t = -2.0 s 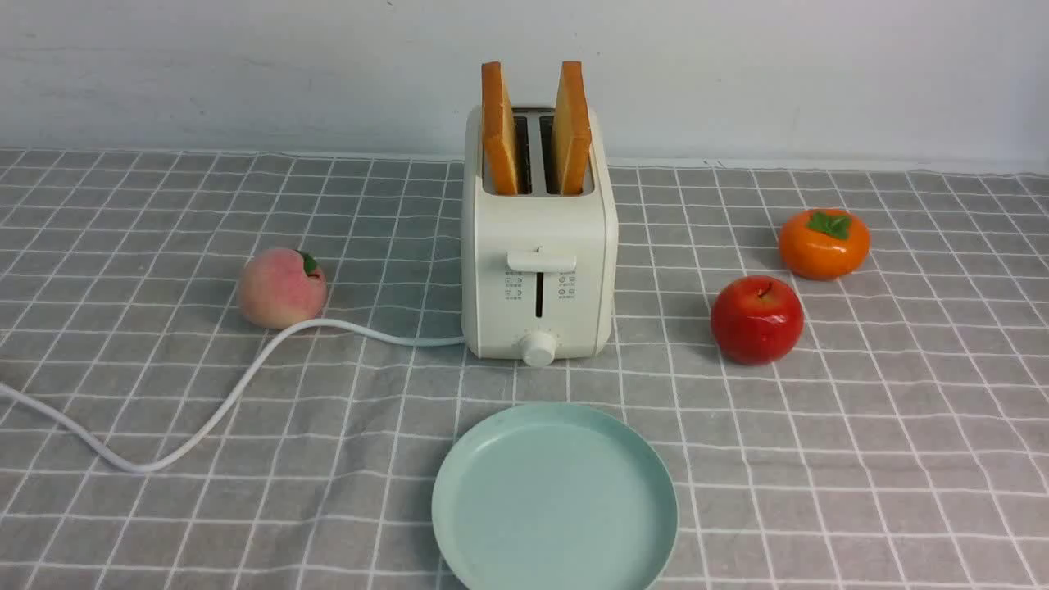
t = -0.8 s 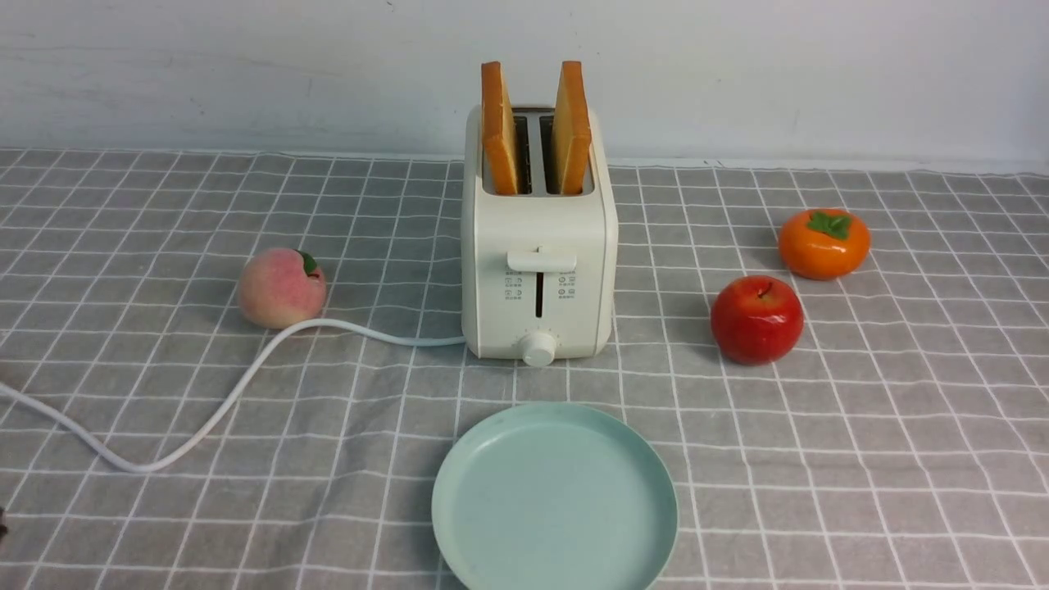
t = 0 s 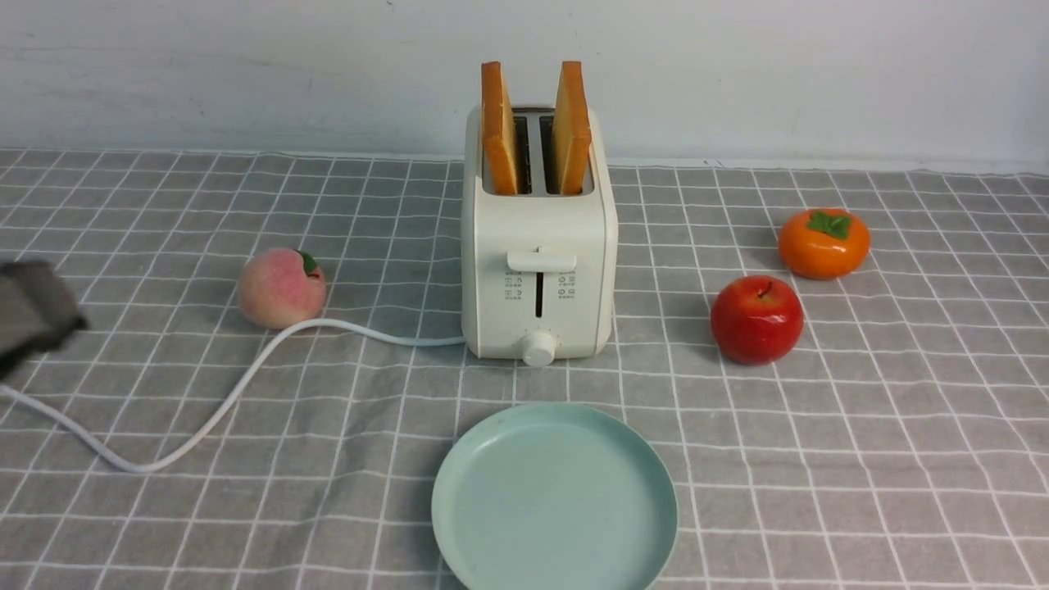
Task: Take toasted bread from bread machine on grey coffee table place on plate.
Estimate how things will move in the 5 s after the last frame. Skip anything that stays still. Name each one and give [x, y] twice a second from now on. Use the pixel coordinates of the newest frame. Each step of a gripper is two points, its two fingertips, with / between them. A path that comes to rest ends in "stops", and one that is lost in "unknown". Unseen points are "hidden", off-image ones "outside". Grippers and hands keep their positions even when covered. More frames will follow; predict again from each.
toasted bread slice: [500, 136] [500, 136] [500, 136] [500, 136] [531, 250] [562, 363] [584, 470] [554, 497] [546, 506] stops
robot's left gripper: [34, 283]/[34, 283] [343, 232]/[343, 232] [472, 117]/[494, 115] [486, 138]/[528, 137] outside [479, 340]/[491, 337] [536, 440]/[547, 435] [471, 490]/[512, 486] [239, 364]/[239, 364] outside outside
robot's right gripper: outside outside outside outside [1045, 511]/outside [1043, 509]/outside [1042, 504]/outside [1046, 480]/outside [984, 275]/[1001, 277] [665, 106]/[690, 109] [556, 147]/[602, 150]

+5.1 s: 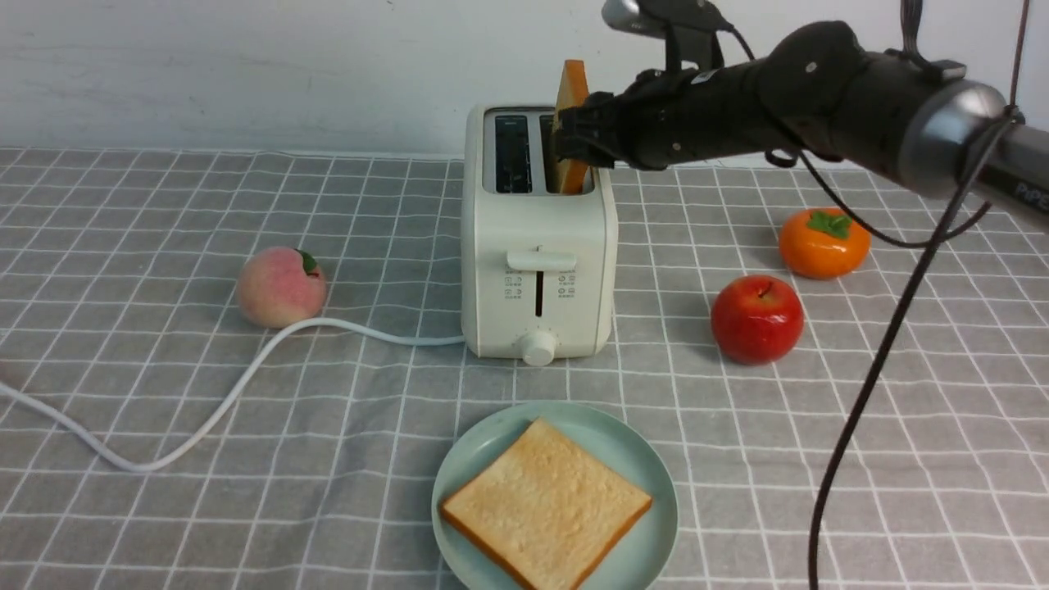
toasted bread slice: [572, 134] [696, 25] [764, 203] [600, 413] [566, 454] [601, 500] stops
robot's right gripper: [563, 142]/[589, 143] outside [817, 153]/[825, 153] [657, 374]/[664, 377] [599, 424]/[618, 432] [707, 406]/[752, 413] outside outside outside outside outside

